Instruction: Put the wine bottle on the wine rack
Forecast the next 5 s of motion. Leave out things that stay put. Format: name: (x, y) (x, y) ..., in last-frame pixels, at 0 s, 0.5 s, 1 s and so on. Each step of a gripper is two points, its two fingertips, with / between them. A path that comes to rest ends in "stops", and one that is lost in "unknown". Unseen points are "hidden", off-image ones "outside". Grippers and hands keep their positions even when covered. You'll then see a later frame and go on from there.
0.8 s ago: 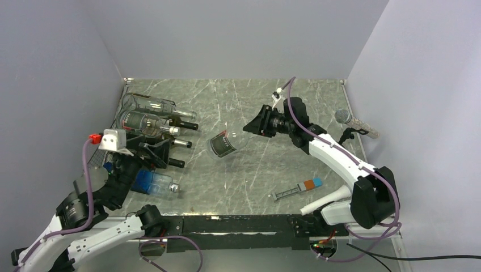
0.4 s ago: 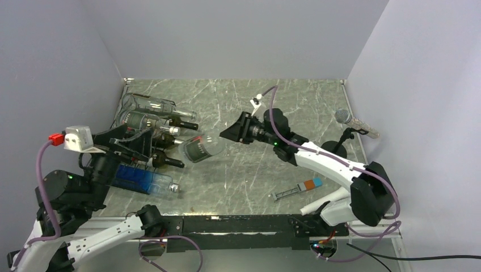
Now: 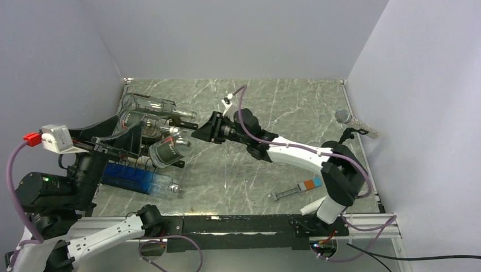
clear wine bottle with dark label: (174, 149) (145, 135) (122, 125) (126, 132) (130, 140) (132, 142) stops
robot's left gripper: (118, 116)/(142, 120) (101, 132)/(121, 134) (96, 138)/(116, 140) (96, 140)/(117, 142) (99, 143)/(119, 144) (97, 145)/(116, 146) (97, 146)/(116, 147) (105, 146)/(124, 143) (111, 147)/(131, 140) (111, 145)/(132, 137) (119, 143)/(142, 139)
robot's right gripper: (192, 134)/(196, 134) (158, 125)/(163, 126) (136, 117)/(142, 118) (135, 128)/(142, 128) (142, 139)/(148, 140) (143, 146)/(148, 149) (138, 153)/(151, 161) (140, 157)/(158, 162) (157, 157)/(176, 157) (223, 109)/(245, 108) (268, 109)/(293, 105)

